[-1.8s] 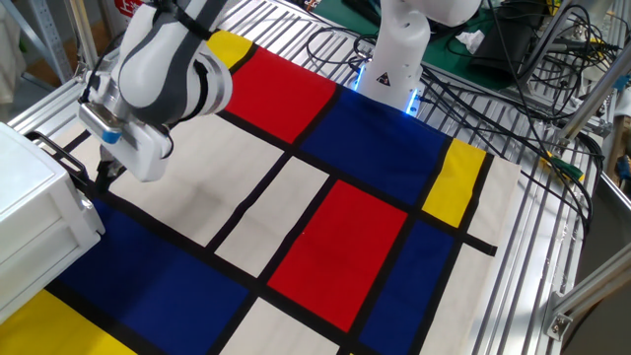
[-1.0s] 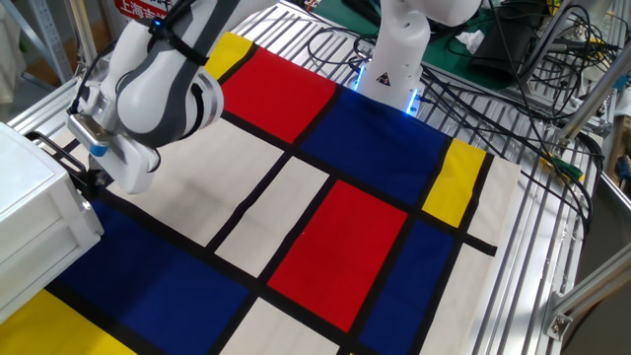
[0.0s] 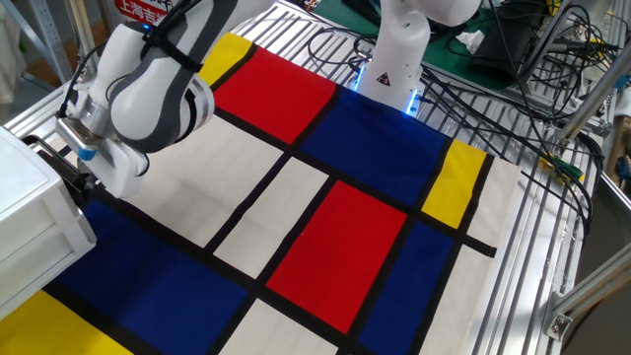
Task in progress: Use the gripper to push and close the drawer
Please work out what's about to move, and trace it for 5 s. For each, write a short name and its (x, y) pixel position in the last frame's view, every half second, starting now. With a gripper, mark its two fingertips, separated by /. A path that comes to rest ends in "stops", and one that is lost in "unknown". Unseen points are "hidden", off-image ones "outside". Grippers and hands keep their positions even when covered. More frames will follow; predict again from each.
gripper: (77, 202)/(77, 202) (79, 207)/(79, 207) (81, 208)/(81, 208) (80, 196)/(80, 196) (71, 180)/(71, 180) (72, 181)/(72, 181) (74, 188)/(74, 188) (76, 189)/(76, 189) (88, 189)/(88, 189) (93, 196)/(93, 196) (92, 204)/(92, 204)

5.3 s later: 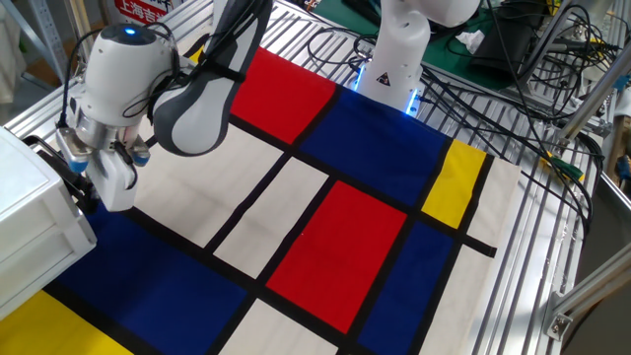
gripper: (89, 211)/(89, 211) (84, 214)/(84, 214) (83, 214)/(83, 214) (82, 214)/(82, 214) (90, 196)/(90, 196) (105, 178)/(105, 178) (115, 173)/(115, 173) (119, 172)/(119, 172) (127, 161)/(127, 161) (146, 150)/(146, 150) (146, 148)/(146, 148)

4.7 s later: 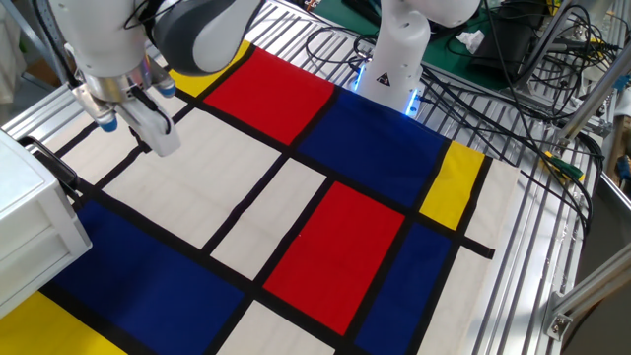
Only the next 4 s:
gripper: (147, 149)/(147, 149) (147, 148)/(147, 148) (172, 146)/(172, 146) (212, 144)/(212, 144) (234, 142)/(234, 142) (258, 144)/(258, 144) (293, 144)/(293, 144) (309, 141)/(309, 141) (312, 139)/(312, 139)

